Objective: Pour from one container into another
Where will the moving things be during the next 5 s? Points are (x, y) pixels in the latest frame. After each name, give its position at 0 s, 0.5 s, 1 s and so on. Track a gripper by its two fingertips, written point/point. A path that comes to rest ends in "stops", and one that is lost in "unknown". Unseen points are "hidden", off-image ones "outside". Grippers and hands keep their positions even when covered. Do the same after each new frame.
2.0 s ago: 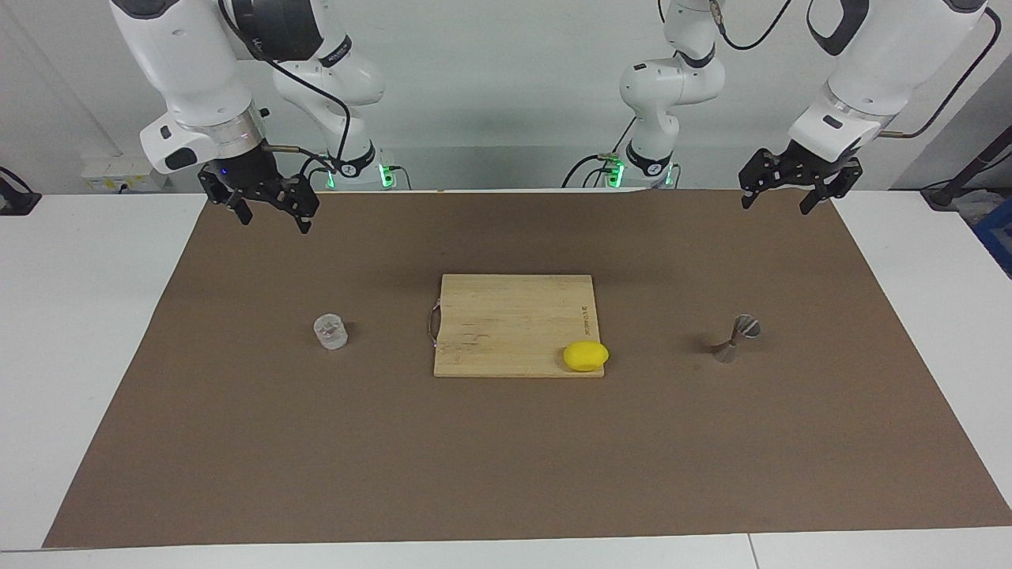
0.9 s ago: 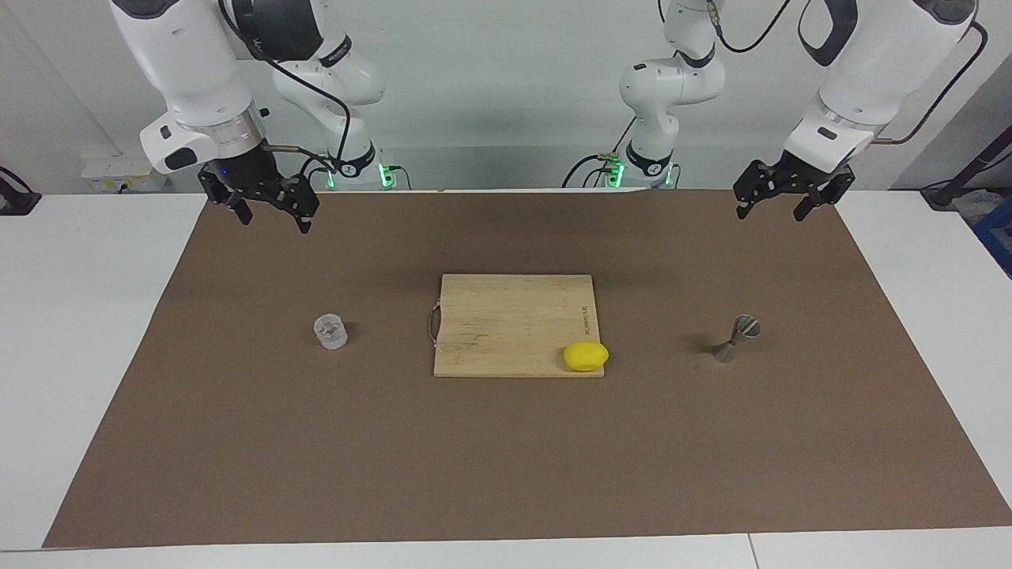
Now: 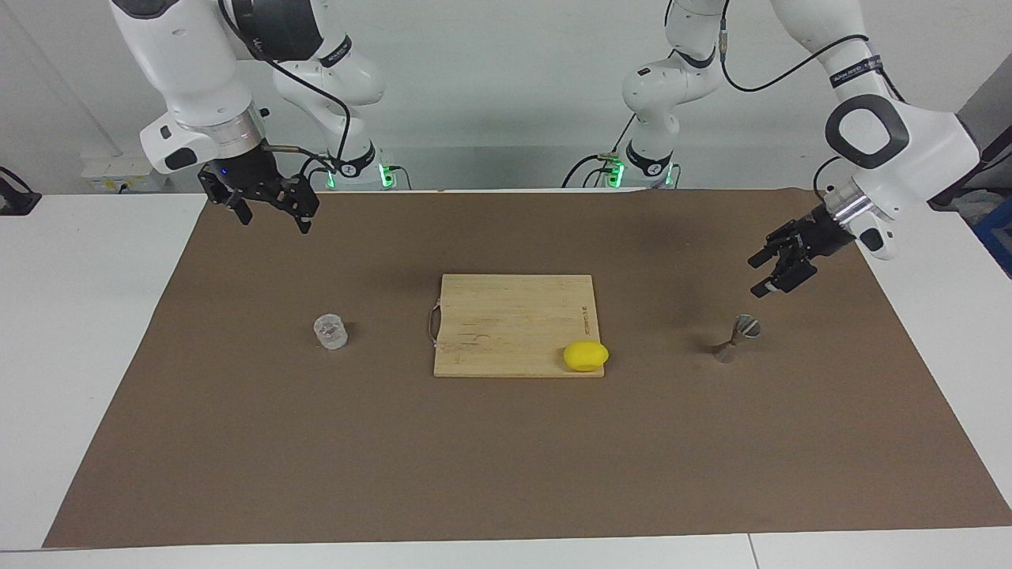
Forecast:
metal jigger: (737, 338) (737, 338) (737, 338) (737, 338) (737, 338) (737, 338) (733, 339) (705, 330) (627, 310) (516, 305) (482, 318)
robot's left gripper: (757, 293)/(753, 266) (780, 313)/(747, 282) (774, 326)/(737, 293) (776, 339)/(737, 307) (771, 342)/(734, 312) (761, 343)/(732, 319) (752, 341)/(732, 324) (723, 327)/(704, 305) (616, 312)/(601, 288) (520, 307)/(506, 285) (483, 321)/(469, 301)
robot's right gripper: (249, 220)/(304, 229) (249, 220)/(304, 229) (249, 220)/(304, 229) (249, 220)/(304, 229) (249, 220)/(304, 229) (249, 220)/(304, 229) (249, 220)/(304, 229) (249, 220)/(303, 229) (240, 218)/(289, 233) (251, 229)/(273, 260) (280, 271)/(283, 309)

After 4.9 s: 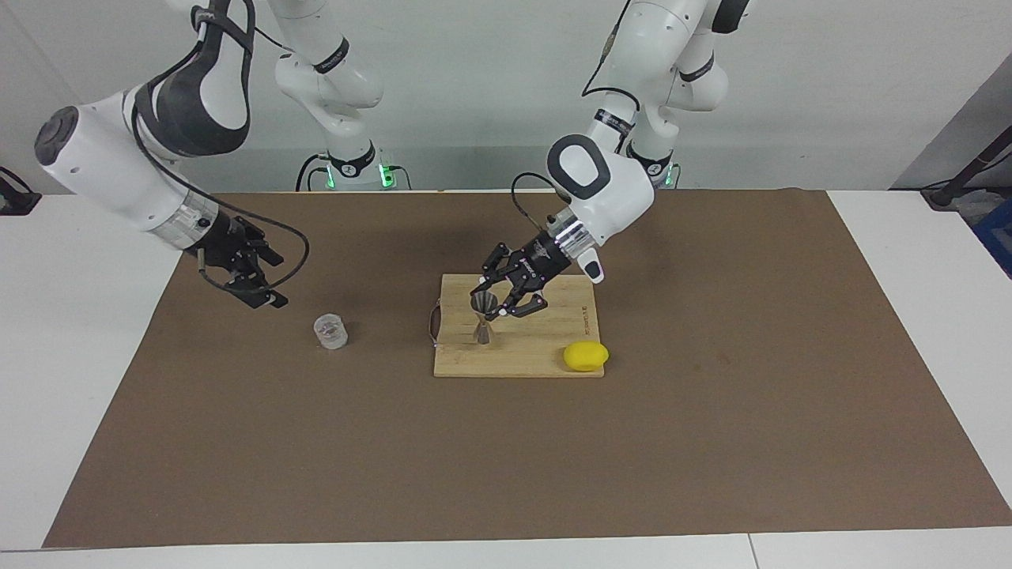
small clear glass: (331, 330) (331, 330) (331, 330) (331, 330) (331, 330) (331, 330) (329, 332) (334, 326) (401, 317) (441, 307) (450, 307)
robot's left gripper: (487, 320)/(474, 299) (477, 324)/(464, 304) (481, 327)/(468, 307) (494, 334)/(472, 299) (508, 310)/(485, 275) (610, 302)/(581, 278) (714, 324)/(702, 302) (741, 283)/(774, 262) (752, 218)/(806, 217) (755, 194)/(811, 195) (754, 192)/(810, 194)
robot's right gripper: (279, 265)/(283, 303) (291, 298)/(286, 338) (309, 307)/(301, 346) (312, 316)/(302, 355) (329, 316)/(320, 355) (336, 316)/(327, 352) (337, 324)/(332, 345) (367, 314)/(362, 336) (409, 312)/(406, 334) (441, 304)/(439, 326) (453, 302)/(453, 323)

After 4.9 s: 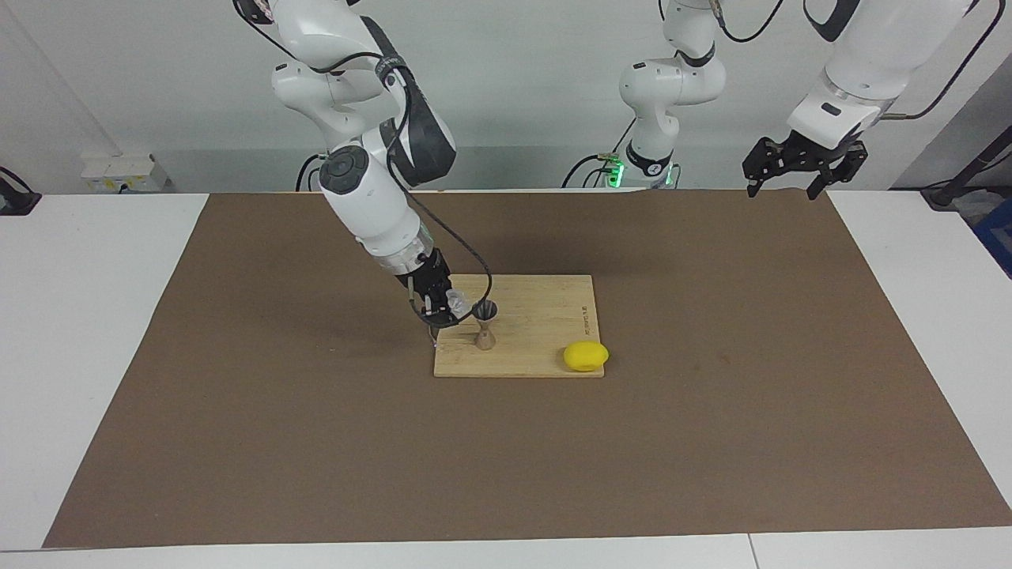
small clear glass: (451, 307) (449, 310) (452, 311) (454, 311) (455, 311) (450, 312) (442, 315) (433, 318) (410, 322) (368, 329) (348, 331)
robot's right gripper: (452, 302)/(453, 323) (454, 302)/(457, 322) (459, 301)/(465, 320) (457, 302)/(465, 320) (460, 301)/(468, 320) (462, 301)/(468, 320) (457, 304)/(460, 324) (452, 308)/(451, 330) (410, 319)/(409, 341) (374, 324)/(370, 345) (355, 323)/(351, 343)

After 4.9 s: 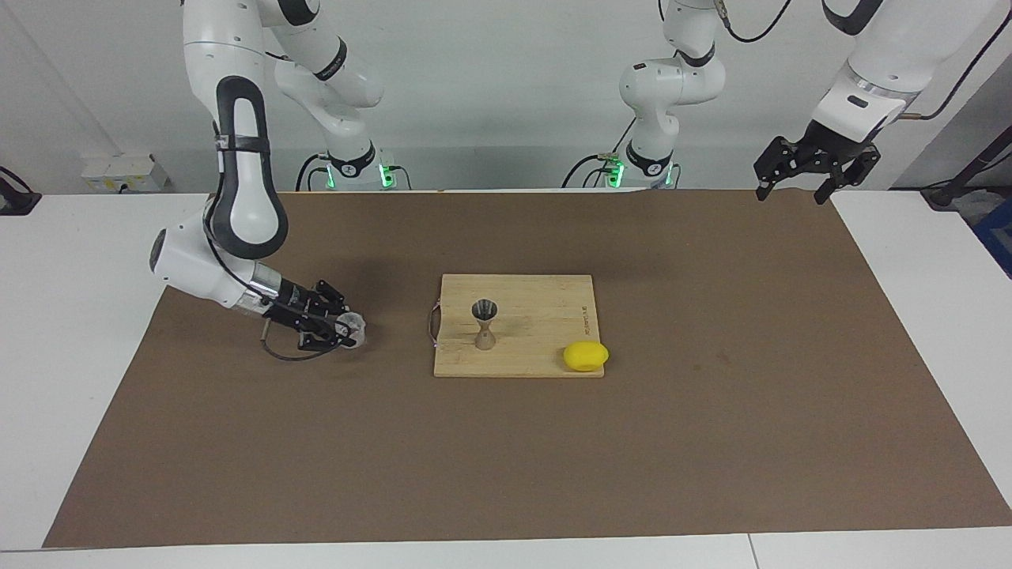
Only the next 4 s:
robot's right gripper: (358, 322)/(354, 343) (350, 326)/(346, 346) (335, 314)/(325, 352) (311, 301)/(306, 337) (331, 292)/(358, 315) (315, 281)/(359, 292) (276, 239)/(329, 245) (273, 222)/(329, 225) (272, 223)/(328, 224)

